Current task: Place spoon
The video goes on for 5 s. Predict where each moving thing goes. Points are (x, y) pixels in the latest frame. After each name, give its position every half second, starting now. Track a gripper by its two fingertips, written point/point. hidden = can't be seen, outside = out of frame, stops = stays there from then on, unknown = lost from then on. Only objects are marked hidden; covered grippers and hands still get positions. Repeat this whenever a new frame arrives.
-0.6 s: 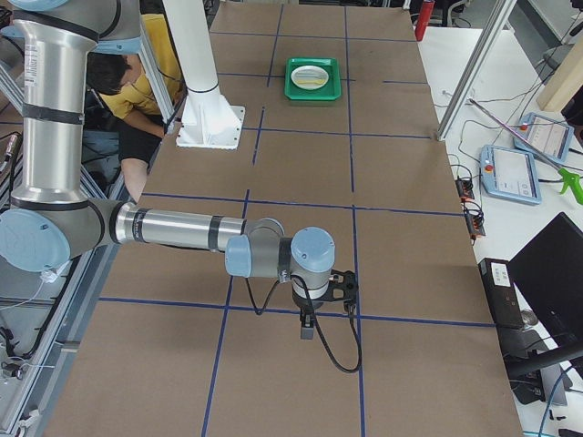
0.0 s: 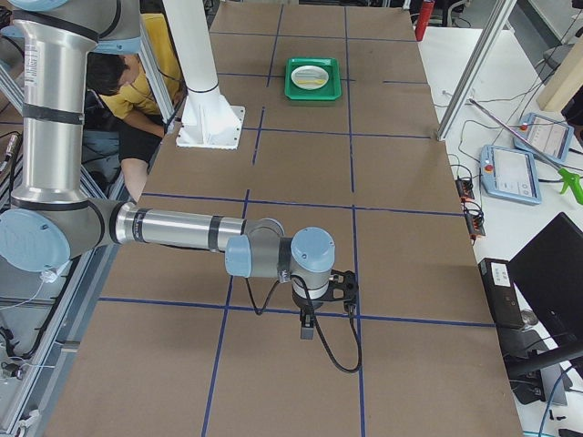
right gripper: outside outside outside (318, 70)/(318, 67) (316, 79)/(316, 77) (314, 80)/(314, 78) (311, 82)/(311, 80) (312, 84)/(312, 82) (315, 87)/(315, 85) (320, 78)/(320, 76) (327, 65)/(327, 62)

